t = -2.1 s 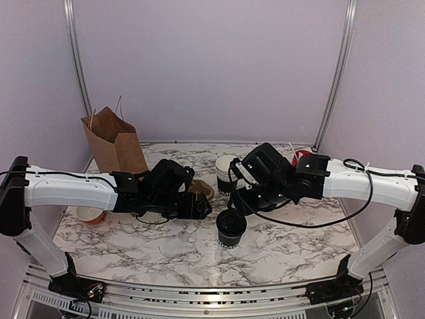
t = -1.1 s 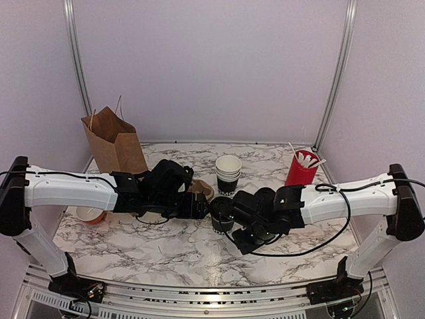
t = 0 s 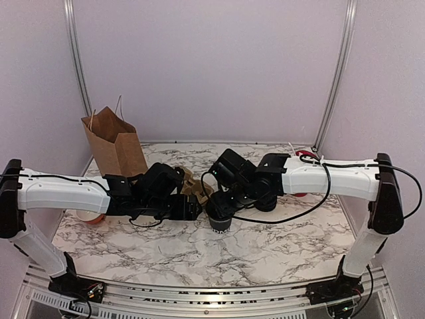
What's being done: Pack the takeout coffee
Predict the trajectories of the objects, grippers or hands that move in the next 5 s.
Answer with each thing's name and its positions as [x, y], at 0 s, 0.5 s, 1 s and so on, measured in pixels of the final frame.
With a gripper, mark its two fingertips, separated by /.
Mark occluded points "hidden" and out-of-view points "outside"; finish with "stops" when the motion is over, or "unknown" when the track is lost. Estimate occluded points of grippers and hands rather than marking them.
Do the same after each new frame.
black lidded coffee cup: [220, 215] [221, 215] [221, 214] [222, 214] [220, 214] [220, 214] [220, 214] [220, 214] [221, 216] [224, 219] [226, 222]
robot's left gripper: [178, 210]/[201, 210] [177, 210]/[201, 210] [177, 209]/[200, 209] [184, 197]/[207, 195] [184, 211]/[206, 211] [185, 221]/[208, 221] [174, 218]/[197, 217] [180, 197]/[202, 194] [192, 206]/[213, 204] [187, 215]/[209, 212] [181, 209]/[204, 206]
robot's right gripper: [216, 209]/[233, 202] [217, 210]/[233, 204] [220, 201]/[236, 195] [244, 217]/[257, 213] [238, 224]/[250, 220] [240, 211]/[253, 208] [243, 207]/[256, 204] [244, 198]/[258, 196] [233, 198]/[247, 196] [222, 202]/[236, 198] [220, 209]/[234, 202]

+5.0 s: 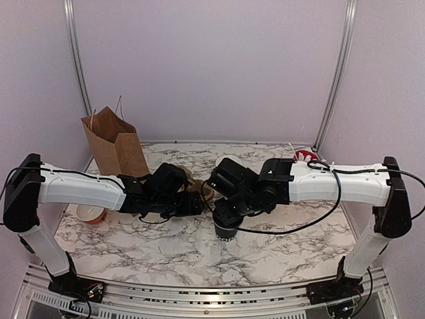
robot's left gripper: [181, 209]/[204, 206] [180, 208]/[203, 205] [180, 208]/[203, 205] [180, 209]/[202, 206] [179, 209]/[201, 206] [180, 208]/[202, 206] [192, 212]/[212, 210] [196, 215]/[215, 214] [197, 213]/[217, 212] [204, 202]/[220, 201] [216, 193]/[223, 193]
robot's right gripper: [220, 213]/[234, 206] [216, 218]/[230, 211] [222, 196]/[236, 191] [214, 208]/[228, 201] [221, 216]/[234, 208] [223, 192]/[238, 186] [253, 202]/[265, 200] [247, 204]/[258, 204] [246, 209]/[257, 209] stops

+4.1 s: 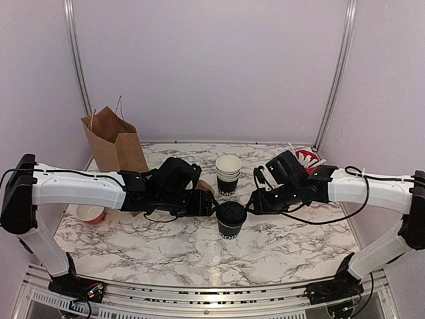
robot's left gripper: [198, 209]/[218, 207] [207, 204]/[220, 204] [217, 193]/[223, 194] [223, 211]/[228, 211] [227, 179]/[236, 181] [223, 212]/[229, 212] [218, 207]/[226, 209] [220, 204]/[228, 205] [220, 209]/[228, 210] stops
robot's right gripper: [246, 209]/[257, 209] [246, 209]/[257, 209] [246, 208]/[257, 209] [245, 209]/[256, 209] [245, 209]/[256, 209] [246, 208]/[257, 208] [246, 206]/[257, 206] [239, 191]/[251, 189] [253, 236]/[263, 234] [246, 207]/[257, 206] [245, 215]/[254, 215]

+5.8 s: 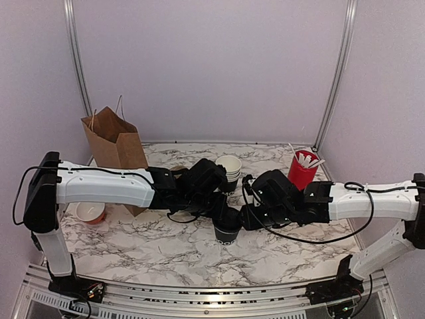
robot's left gripper: [219, 209]/[227, 210] [228, 187]/[236, 188] [223, 213]/[228, 214] [217, 201]/[225, 202] [210, 214]/[216, 215] [213, 207]/[220, 208] [219, 217]/[224, 218] [220, 211]/[226, 212] [228, 218]/[234, 219] [223, 206]/[229, 207] [217, 190]/[224, 190]
robot's right gripper: [238, 222]/[246, 220] [231, 219]/[240, 218] [231, 218]/[241, 217] [231, 217]/[241, 216] [231, 217]/[241, 216] [233, 216]/[243, 215] [234, 216]/[243, 215] [234, 215]/[244, 214] [235, 215]/[245, 214] [235, 216]/[244, 215] [237, 211]/[247, 209]

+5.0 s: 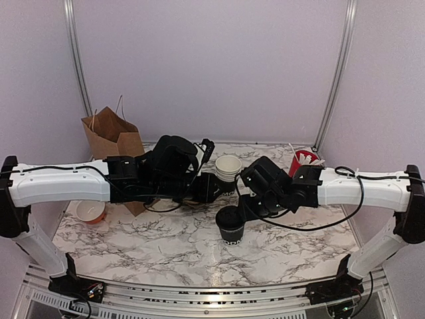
black lidded coffee cup: [230, 225] [234, 217] [245, 222] [251, 225] [256, 228] [259, 229] [262, 229] stops
robot's left gripper: [217, 188]/[224, 189] [215, 194]/[222, 195] [219, 205]/[226, 206] [231, 218]/[237, 220] [237, 218]/[243, 219] [239, 219]/[246, 221] [248, 219]/[255, 221] [249, 219]/[259, 223] [255, 210]/[266, 214] [237, 186]/[251, 190] [191, 166]/[212, 167]
robot's right gripper: [237, 212]/[247, 211] [236, 202]/[247, 200] [248, 212]/[258, 212] [256, 216]/[264, 218] [257, 214]/[271, 217] [266, 212]/[273, 215] [269, 214]/[282, 219] [271, 214]/[284, 220] [272, 205]/[286, 209] [267, 199]/[284, 201] [243, 188]/[266, 187]

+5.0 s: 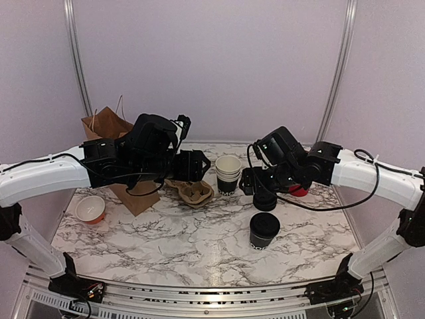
black lidded coffee cup: [264, 230] [264, 230] [266, 230] [272, 228] [296, 223] [310, 220] stops
robot's left gripper: [187, 163]/[209, 164] [164, 147]/[194, 145] [161, 151]/[190, 148] [165, 155]/[194, 152] [170, 161]/[198, 159] [171, 163]/[199, 161] [171, 172]/[199, 170] [168, 206]/[192, 197] [174, 202]/[189, 186] [184, 200]/[188, 192] [183, 201]/[186, 195]
robot's right gripper: [240, 186]/[264, 184] [214, 195]/[238, 190] [198, 244]/[222, 235] [219, 248]/[243, 242] [249, 237]/[272, 235] [262, 229]/[284, 231] [228, 218]/[251, 217] [237, 189]/[258, 191] [258, 177]/[276, 182] [257, 175]/[275, 181] [254, 176]/[272, 182]

